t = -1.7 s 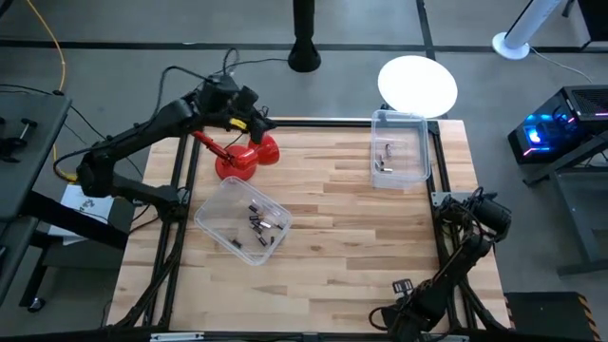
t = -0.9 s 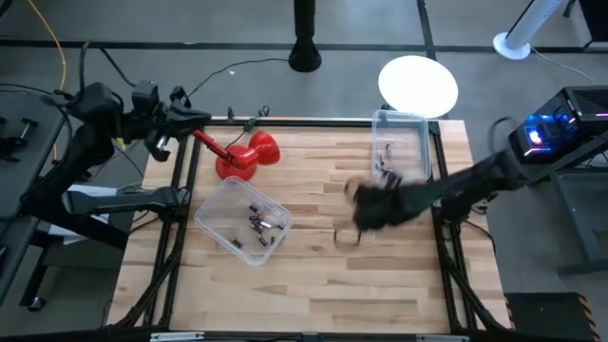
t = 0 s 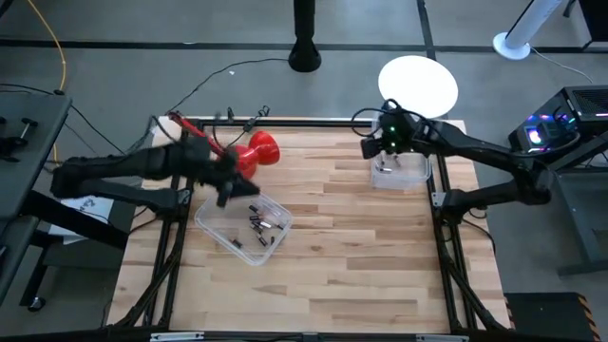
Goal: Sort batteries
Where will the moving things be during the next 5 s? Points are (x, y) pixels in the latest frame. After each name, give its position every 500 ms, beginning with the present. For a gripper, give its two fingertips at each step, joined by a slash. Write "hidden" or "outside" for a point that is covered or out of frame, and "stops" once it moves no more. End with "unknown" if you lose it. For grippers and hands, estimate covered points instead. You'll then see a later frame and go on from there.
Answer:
clear bin with dark batteries: (243, 220) (243, 220) (238, 217) (249, 211) (265, 208) (272, 205) stops
clear bin with silver batteries: (400, 149) (400, 149) (400, 149) (400, 149) (400, 149) (400, 149) (396, 155) (384, 170) (367, 187) stops
robot's left gripper: (260, 188)/(259, 191) (257, 227)/(258, 227) (245, 207)/(245, 207) (268, 202)/(268, 202) (295, 213)/(295, 213) (283, 198)/(283, 198) (267, 153)/(267, 153) (262, 155)/(262, 155) (262, 154)/(262, 154) (241, 148)/(241, 148) (243, 169)/(243, 169)
robot's right gripper: (366, 144)/(378, 141) (356, 145)/(363, 142) (317, 187)/(318, 186) (289, 212)/(289, 212) (296, 237)/(296, 237) (351, 195)/(351, 195) (389, 152)/(389, 152) (368, 183)/(368, 183) (336, 212)/(336, 212) (346, 204)/(346, 204) (366, 172)/(366, 172)

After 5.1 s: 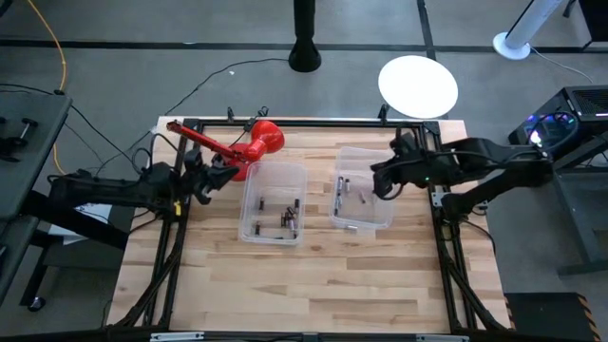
clear bin with silver batteries: (363, 189) (363, 189) (363, 189) (363, 189) (363, 189) (363, 189) (363, 189) (350, 198) (344, 200) (344, 201) (349, 203)
robot's left gripper: (240, 169)/(240, 169) (239, 175)/(239, 175) (240, 177)/(240, 177) (240, 177)/(240, 177) (236, 175)/(236, 175) (239, 185)/(239, 185) stops
robot's right gripper: (371, 168)/(371, 168) (380, 177)/(380, 177) (386, 201)/(386, 201) (385, 193)/(385, 193) (382, 203)/(382, 203) (392, 162)/(392, 162) (399, 158)/(399, 158) (377, 179)/(377, 179) (375, 193)/(375, 193) (375, 182)/(375, 182) (374, 192)/(374, 192)

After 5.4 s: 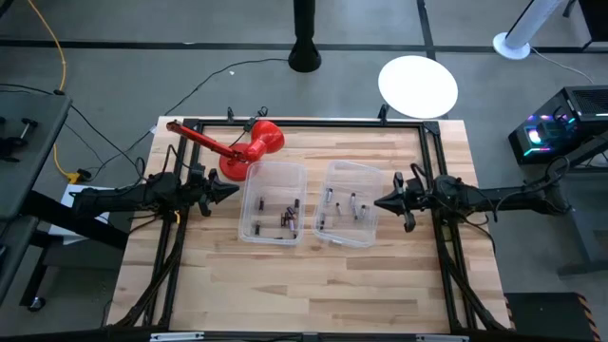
robot's right gripper: (374, 203)/(374, 203) (373, 200)/(373, 200) (386, 193)/(386, 193) (387, 190)/(387, 190) (382, 197)/(382, 197) stops

